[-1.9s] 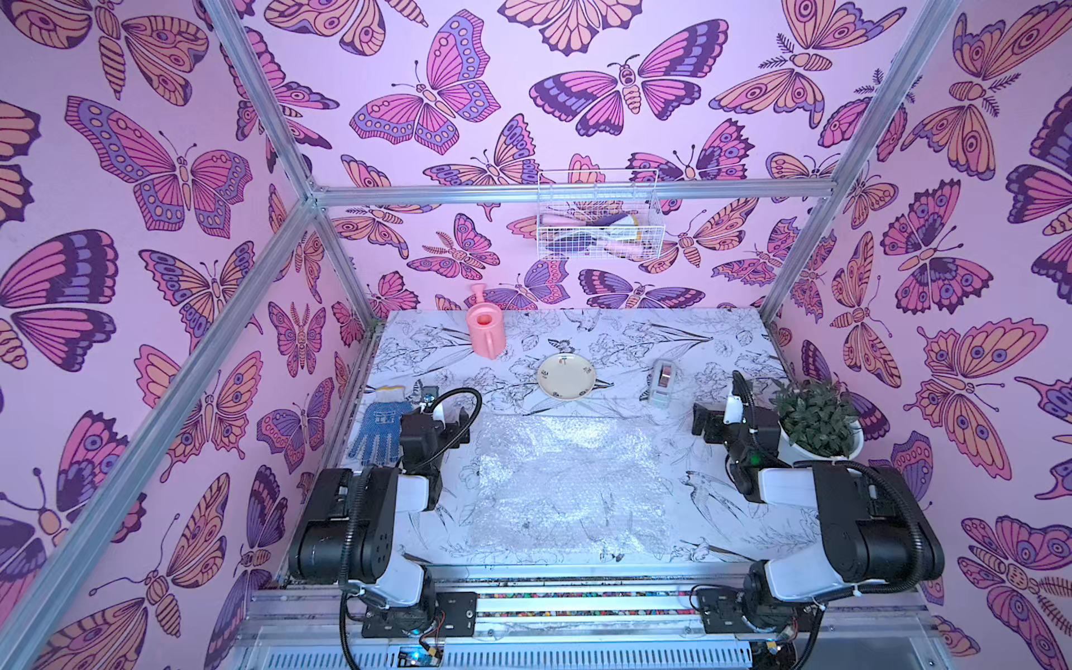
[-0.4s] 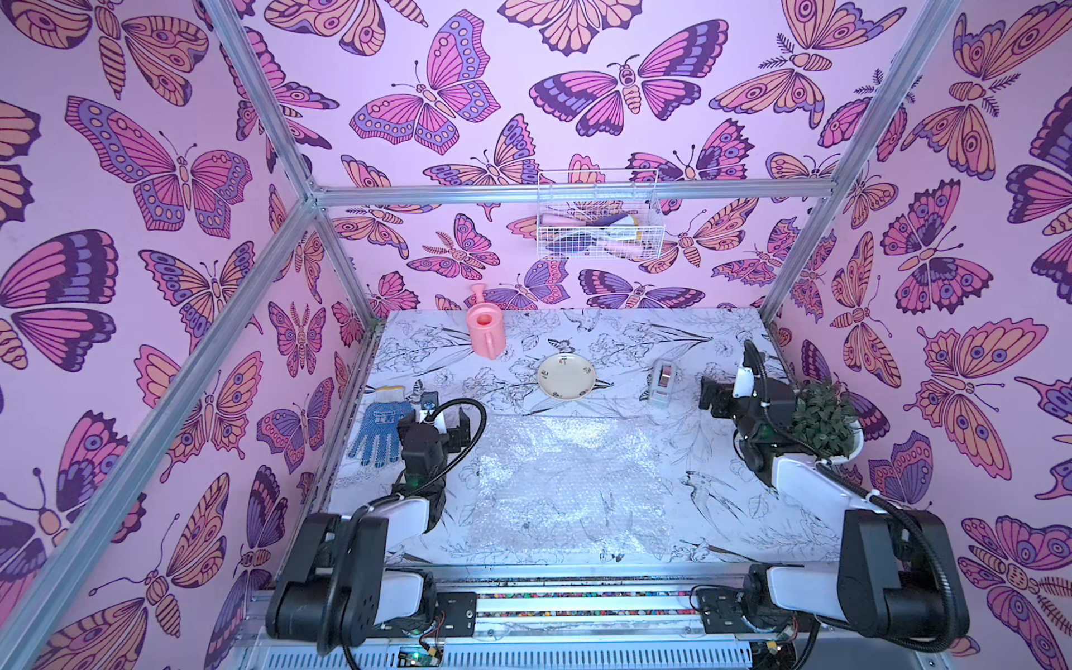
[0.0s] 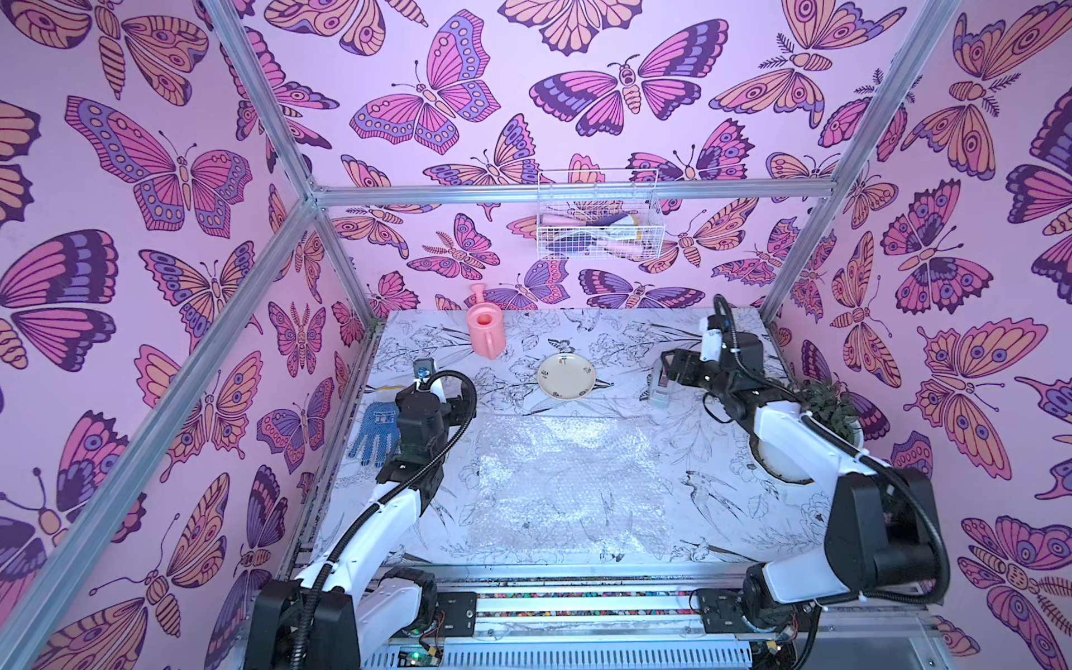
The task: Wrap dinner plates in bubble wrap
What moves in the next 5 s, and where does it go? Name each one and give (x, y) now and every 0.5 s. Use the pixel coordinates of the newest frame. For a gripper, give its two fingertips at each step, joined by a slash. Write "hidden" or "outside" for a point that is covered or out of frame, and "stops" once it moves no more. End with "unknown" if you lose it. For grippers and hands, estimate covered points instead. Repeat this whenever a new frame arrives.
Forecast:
cream dinner plate: (566, 375) (566, 375) (566, 375) (564, 374) (563, 372) (569, 367) (559, 433) (561, 471) stops
robot's left gripper: (419, 383)/(464, 379) (453, 416)/(490, 408) (461, 432)/(497, 423) (461, 434)/(497, 425) (461, 434)/(497, 424) (464, 427)/(499, 417) (466, 427)/(501, 416) (471, 439)/(504, 424) (473, 443)/(505, 427) (481, 447)/(513, 433) (504, 456)/(532, 448)
robot's right gripper: (662, 355)/(689, 359) (595, 356)/(609, 364) (588, 371)/(598, 377) (583, 375)/(588, 380) (585, 377)/(586, 378) (594, 364)/(595, 365) (589, 432)/(590, 433) (588, 475)/(589, 476) (591, 471)/(592, 472) (595, 466)/(606, 468) (628, 470)/(642, 471)

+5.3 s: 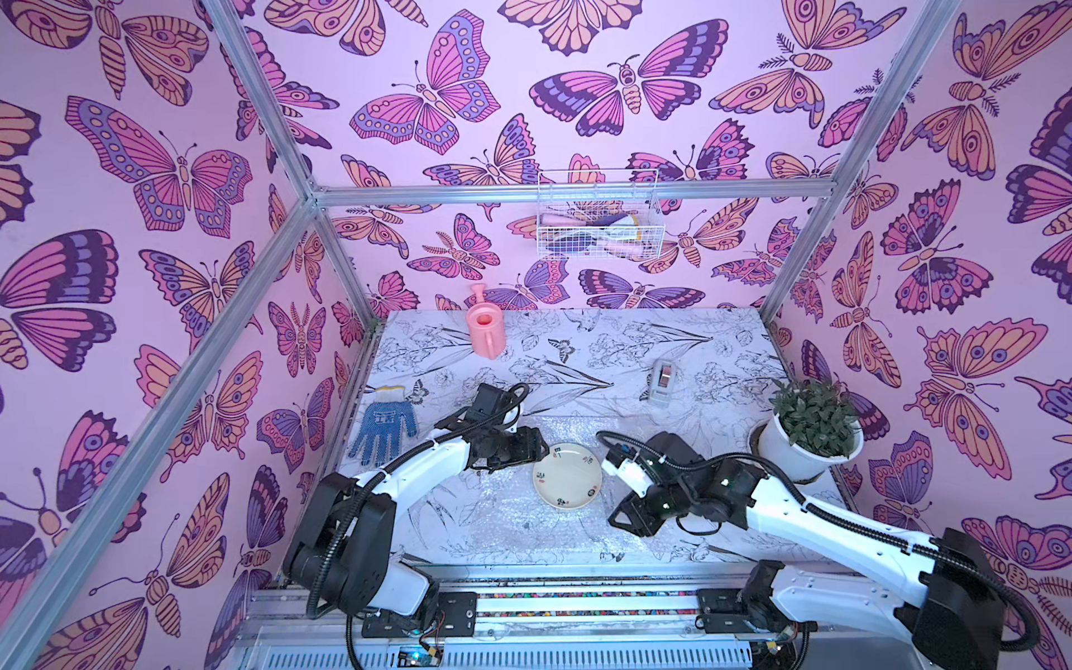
clear bubble wrap sheet: (566, 486) (566, 486) (566, 486) (566, 485) (566, 477) (566, 465) stops
robot's left gripper: (524, 456)/(549, 450) (513, 452)/(536, 441) (509, 453)/(531, 442) (508, 452)/(531, 441) (500, 447)/(524, 438) (474, 456)/(499, 449) (506, 476)/(508, 476) (541, 484)/(542, 484) (563, 489)/(564, 489) stops
robot's right gripper: (610, 522)/(620, 510) (586, 563)/(585, 543) (587, 558)/(585, 541) (585, 546)/(585, 545) (578, 524)/(578, 523) (577, 494)/(577, 494) (572, 479)/(572, 478) (570, 479)/(571, 479) (571, 479)/(571, 478) (570, 479)/(576, 474) (621, 446)/(639, 446)

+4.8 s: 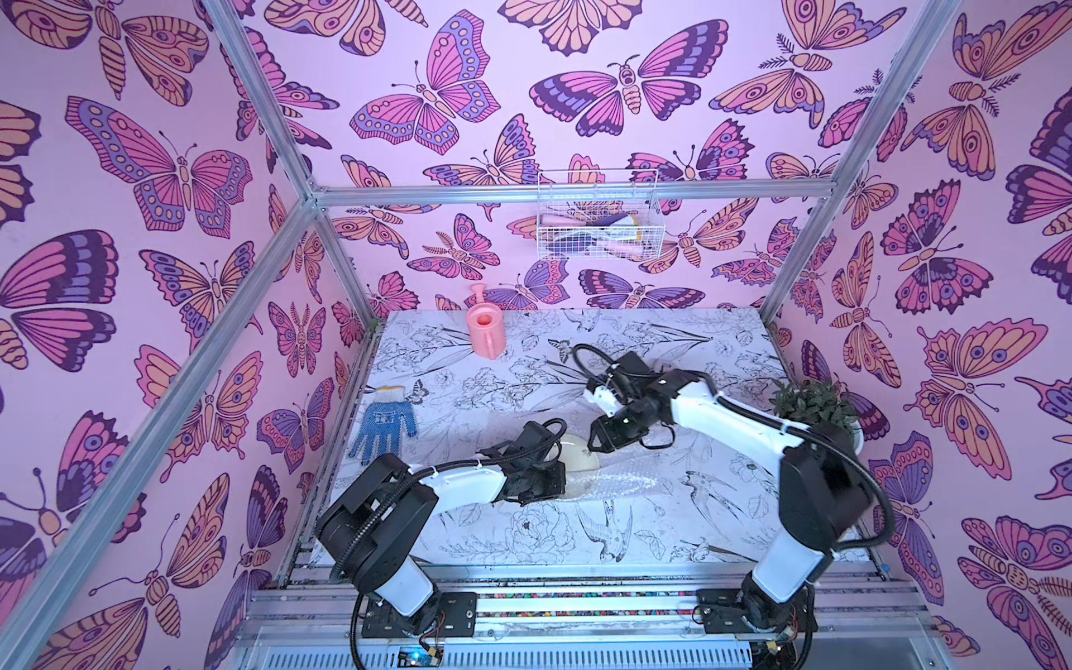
clear bubble wrap sheet: (565, 457) (565, 457) (565, 457) (565, 457) (565, 457) (564, 457) (559, 456) (544, 456) (537, 457) stops
robot's left gripper: (563, 487)/(564, 487) (563, 488)/(563, 488) (563, 488)/(563, 488) (562, 488)/(562, 488) (562, 488)/(562, 488) (561, 488)/(561, 488) (560, 487)/(561, 487) (561, 487)/(561, 487) (561, 487)/(561, 487) (546, 479)/(547, 479) (542, 477)/(543, 477)
robot's right gripper: (590, 447)/(605, 442) (636, 487)/(657, 495) (642, 472)/(656, 488) (643, 482)/(655, 498) (648, 487)/(661, 504) (652, 487)/(656, 494) (647, 463)/(647, 464) (590, 444)/(590, 444) (553, 463)/(553, 464) stops

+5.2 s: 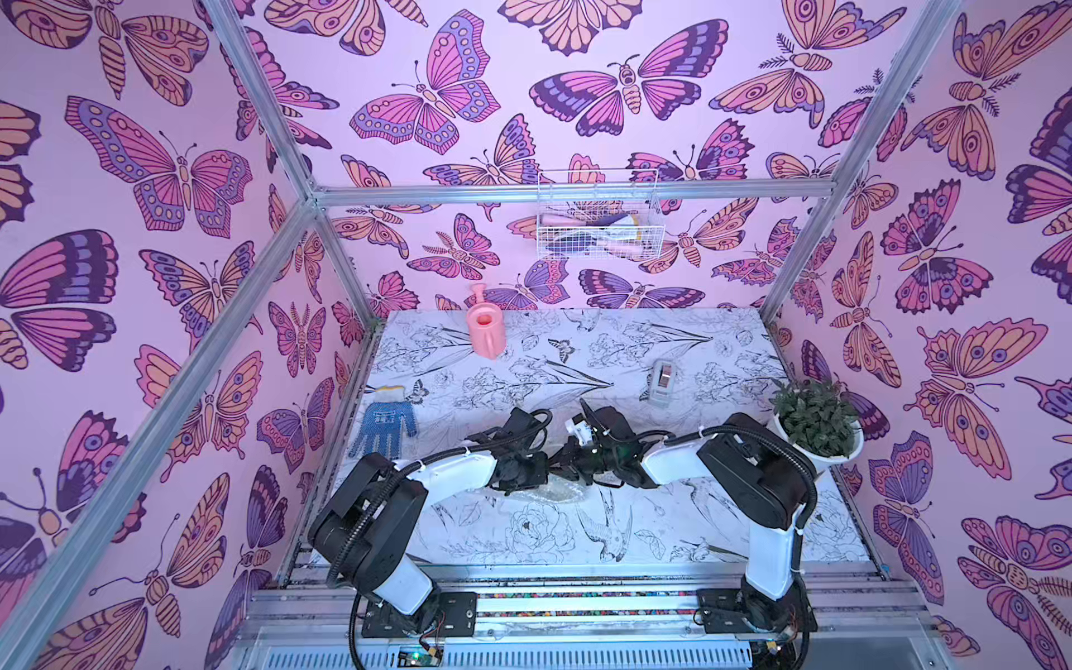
robot's left gripper: (541, 479)/(542, 479) (539, 476)/(539, 476) (556, 445)/(557, 445) (554, 459)/(554, 459) (553, 459)/(553, 459) (550, 458)/(551, 458) (556, 472)/(557, 472) (552, 481)/(552, 481) stops
robot's right gripper: (541, 468)/(541, 468) (538, 471)/(539, 472) (540, 475)/(540, 476) (541, 475)/(547, 479) (559, 471)/(561, 472) (560, 487)/(560, 487) (559, 487)/(560, 487) (562, 473)/(570, 477) (584, 413)/(595, 421) (575, 414)/(583, 421) (576, 414)/(576, 414)

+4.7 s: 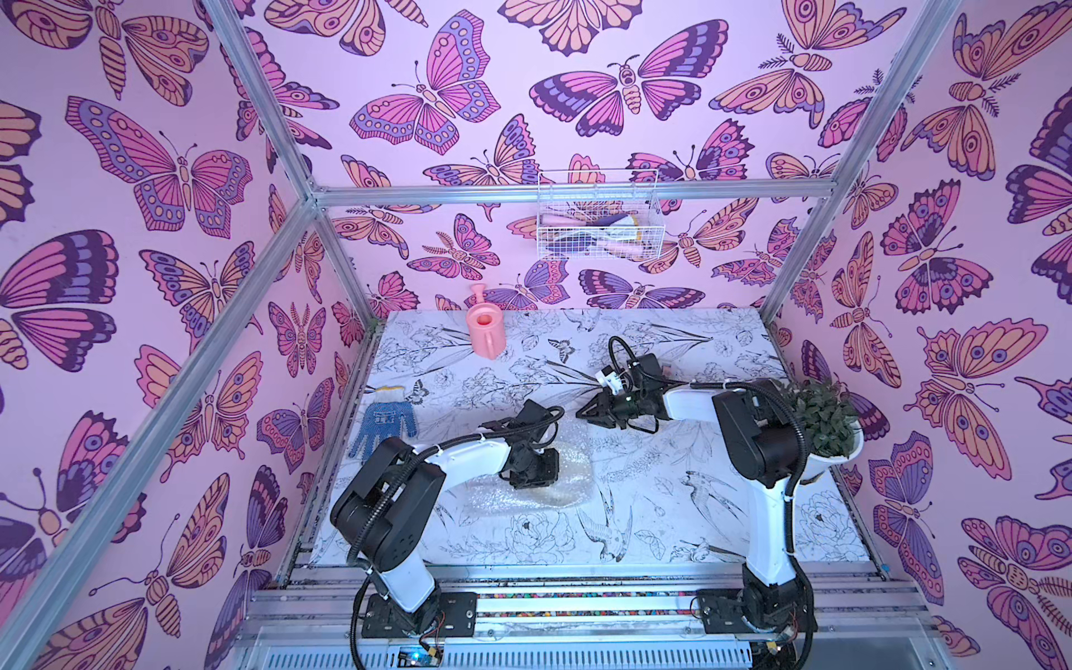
robot's left gripper: (552, 481)/(552, 481) (552, 481)/(552, 481) (553, 481)/(553, 481) (553, 483)/(553, 483) (552, 484)/(552, 483) (548, 481)/(548, 481) (544, 465)/(562, 461) (544, 480)/(559, 478) stops
robot's right gripper: (576, 414)/(580, 418) (571, 413)/(571, 413) (565, 446)/(566, 446) (559, 469)/(560, 470) (562, 480)/(563, 480) (564, 487)/(564, 487) (563, 491)/(564, 491) (561, 492)/(564, 492) (567, 486)/(570, 486) (566, 488)/(566, 488) (560, 495)/(560, 495)

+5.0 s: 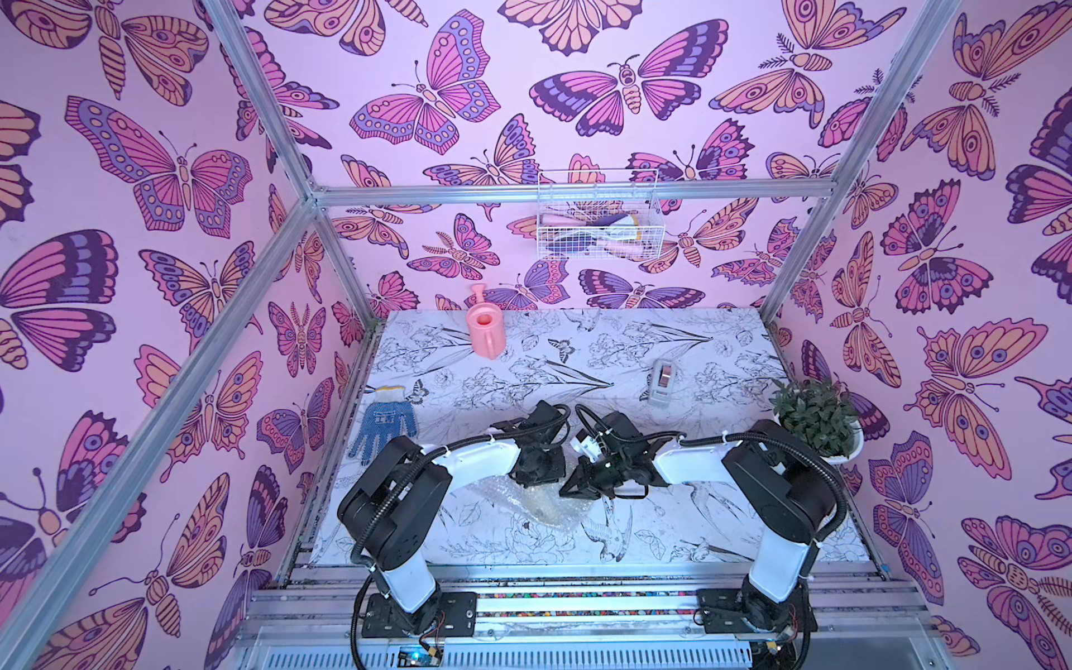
robot's left gripper: (552, 476)/(557, 475) (528, 442)/(541, 439) (498, 412)/(515, 408) (506, 417)/(519, 413) (519, 419)/(519, 419) (526, 410)/(526, 410) (564, 447)/(564, 446) (566, 493)/(566, 493) stops
robot's right gripper: (560, 495)/(560, 495) (565, 495)/(566, 495) (566, 494)/(567, 494) (566, 494)/(566, 494) (566, 495)/(566, 495) (566, 495)/(566, 495) (566, 494)/(566, 495) (565, 495)/(565, 495) (581, 493)/(582, 493) (587, 494)/(587, 495) (578, 484)/(578, 484)

